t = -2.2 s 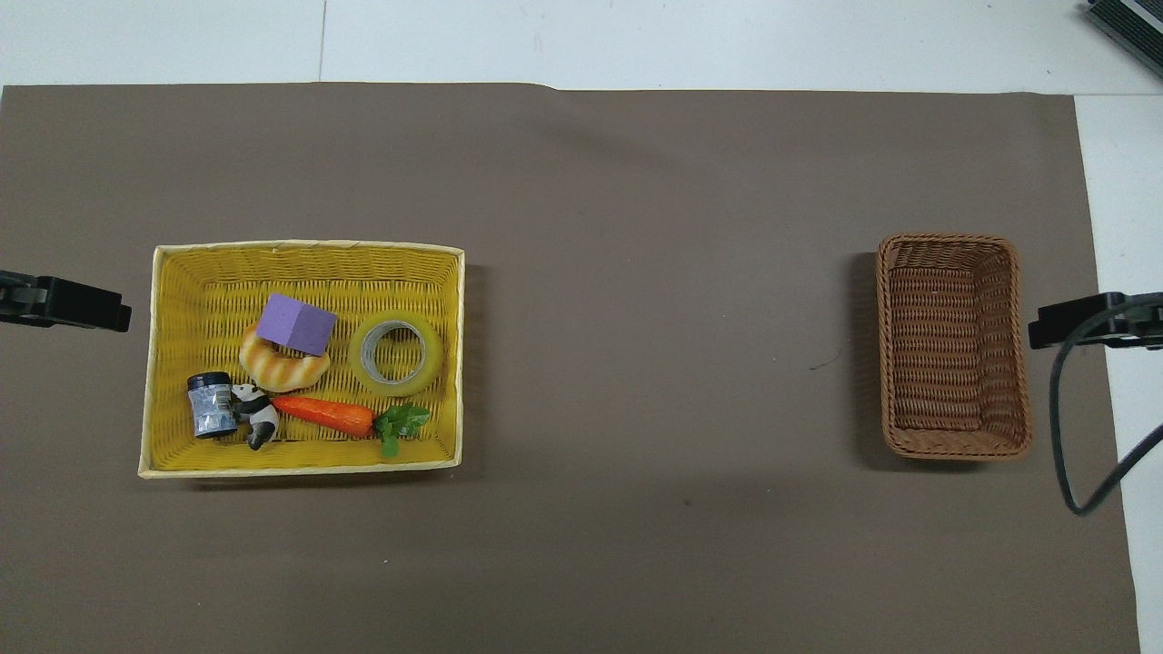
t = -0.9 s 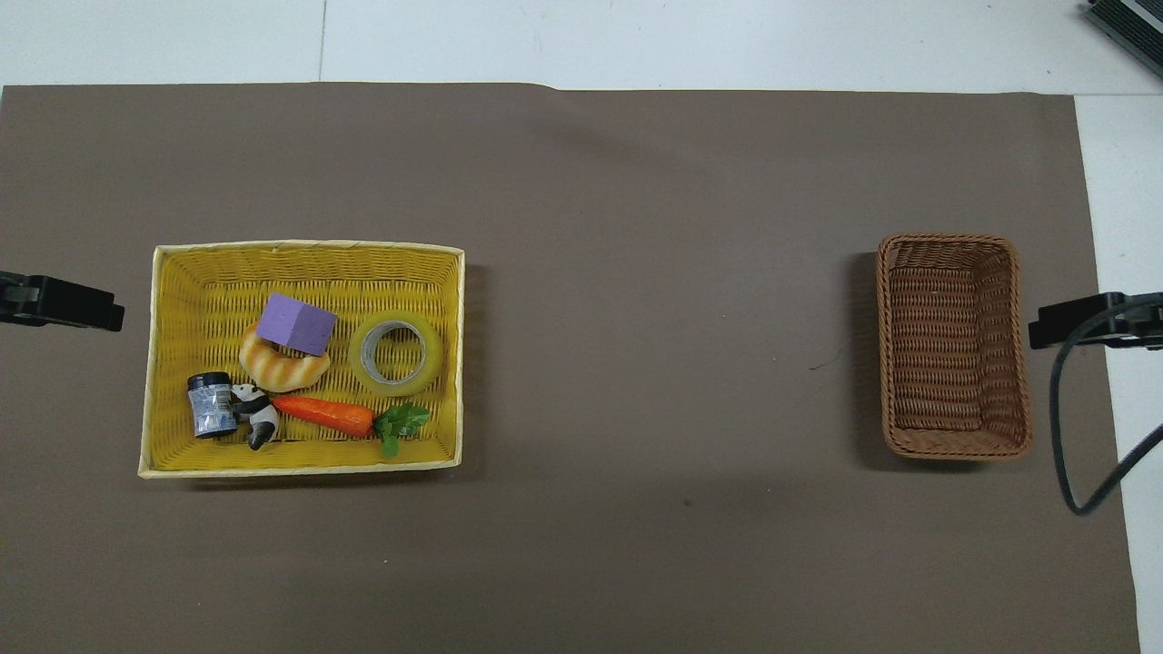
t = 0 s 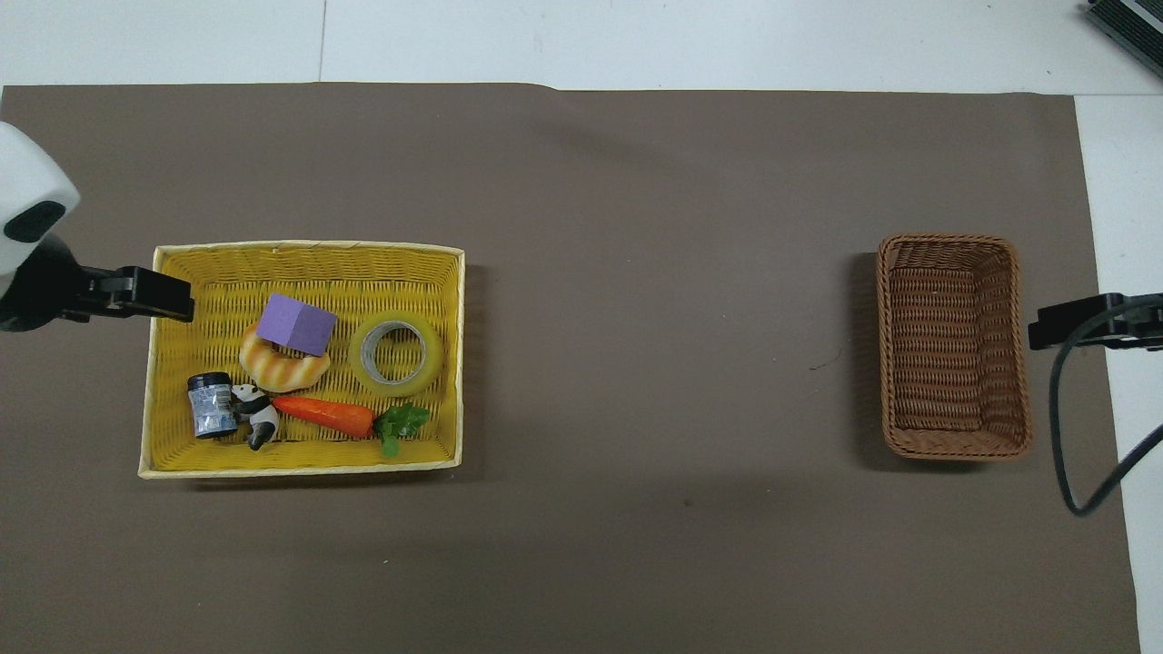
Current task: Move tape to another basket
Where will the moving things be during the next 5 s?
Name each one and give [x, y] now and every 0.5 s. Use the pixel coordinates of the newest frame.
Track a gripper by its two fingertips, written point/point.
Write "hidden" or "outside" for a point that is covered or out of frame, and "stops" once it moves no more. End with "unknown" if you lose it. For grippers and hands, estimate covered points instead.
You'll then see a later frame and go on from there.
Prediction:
yellow tape roll: [394, 352] [394, 352] [394, 352] [395, 353] [397, 352] [380, 319] [361, 304] [391, 333] [454, 356] [509, 383] [553, 412]
robot's left gripper: [182, 309]/[84, 309] [308, 310]/[226, 319] [388, 332]/[323, 354] [384, 359]/[345, 373] [376, 364]/[361, 369] [359, 330]/[343, 336] [315, 310]/[297, 316] [367, 347]/[350, 352] [438, 375]/[421, 380] [482, 402]/[465, 407] [539, 424]/[522, 427]
robot's right gripper: [1145, 334]/[1036, 334] [1145, 334]/[1035, 334] [1145, 334]/[1035, 334] [1145, 334]/[1035, 334] [1145, 335]/[1035, 335] [1138, 340]/[1029, 340] [1021, 379]/[930, 383] [862, 412]/[775, 422] [749, 443]/[669, 426] [684, 446]/[613, 407] [649, 436]/[585, 383]

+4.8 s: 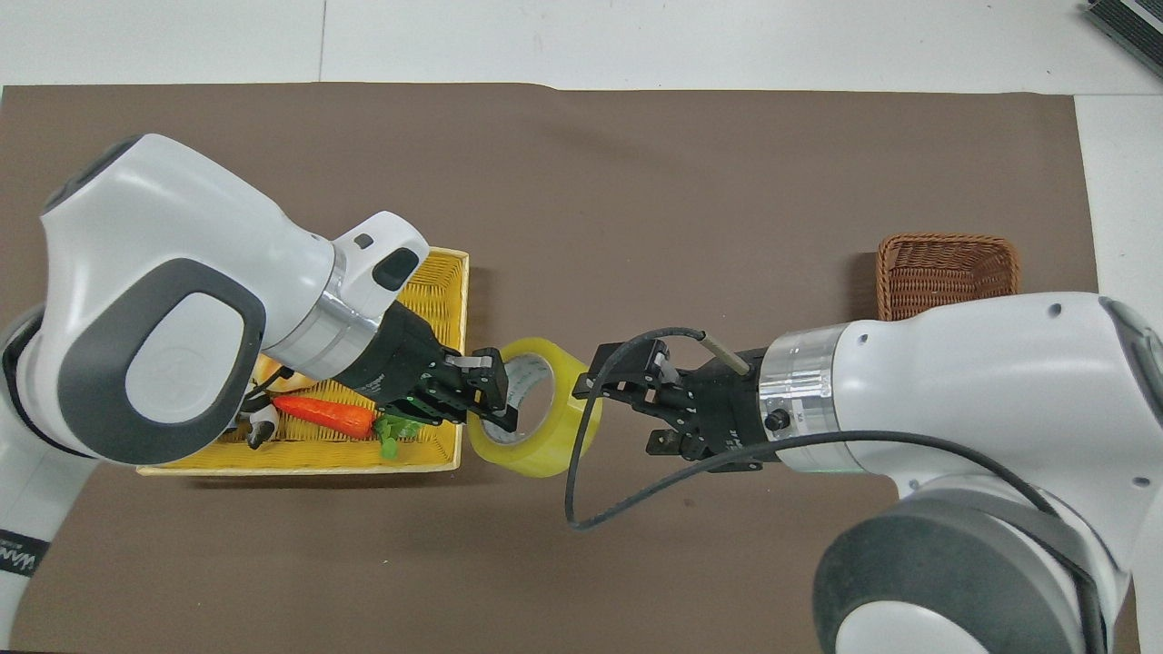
yellow tape roll: [534, 407] [590, 421] [594, 424] [602, 416] [675, 397] [854, 360] [996, 329] [993, 328] [973, 345] [956, 352] [943, 342]
robot's left gripper: [510, 418]/[493, 422] [562, 429]/[544, 433] [570, 430]/[549, 434] [519, 371]/[448, 395] [350, 328]/[270, 355] [205, 295]/[109, 318] [120, 310]/[19, 322] [103, 324]/[2, 335] [105, 325]/[5, 335] [104, 325]/[3, 335] [86, 325]/outside
robot's right gripper: [655, 438]/[588, 389] [645, 439]/[581, 386] [617, 434]/[592, 414] [610, 432]/[610, 431] [673, 411]/[673, 411] [838, 367]/[838, 367] [989, 334]/[989, 334] [1006, 322]/[1006, 322] [977, 342]/[977, 342] [960, 348]/[959, 348] [969, 326]/[945, 350]

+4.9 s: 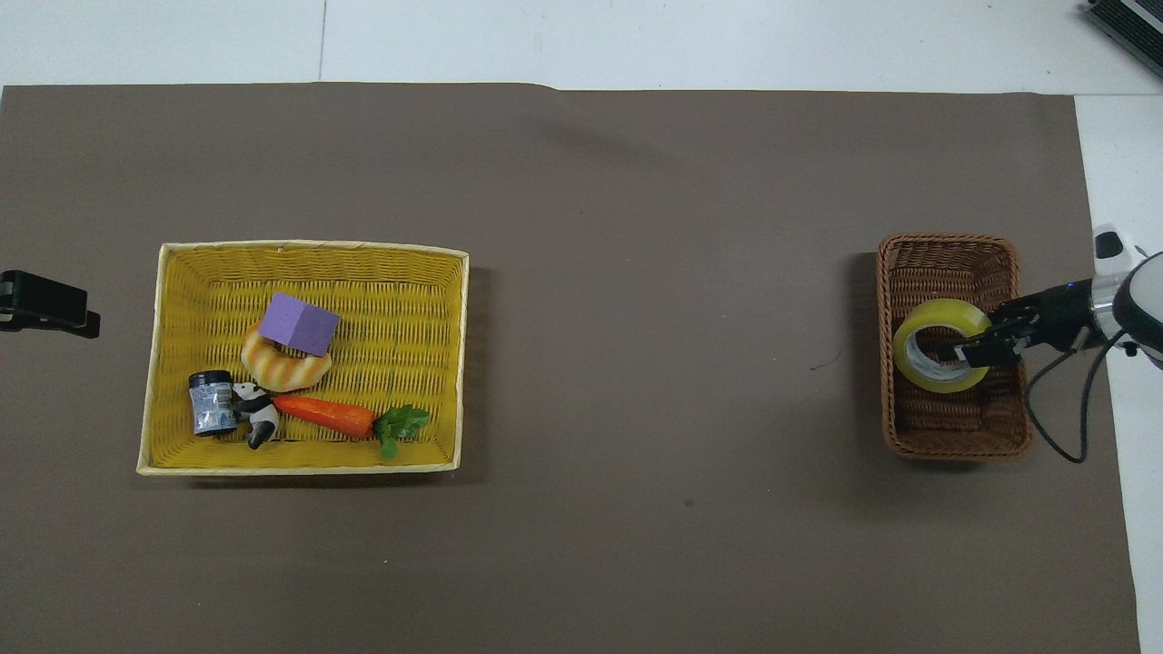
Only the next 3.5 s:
robot's left gripper: [88, 325]/outside [94, 325]/outside [113, 326]/[11, 333] [100, 325]/outside stops
robot's right gripper: [962, 333]/[943, 352] [1003, 268]/[962, 301] [1048, 226]/[988, 260] [989, 261]/[913, 270] [1082, 309]/[986, 309] outside/[1054, 330] outside/[1059, 337] outside/[1056, 346]

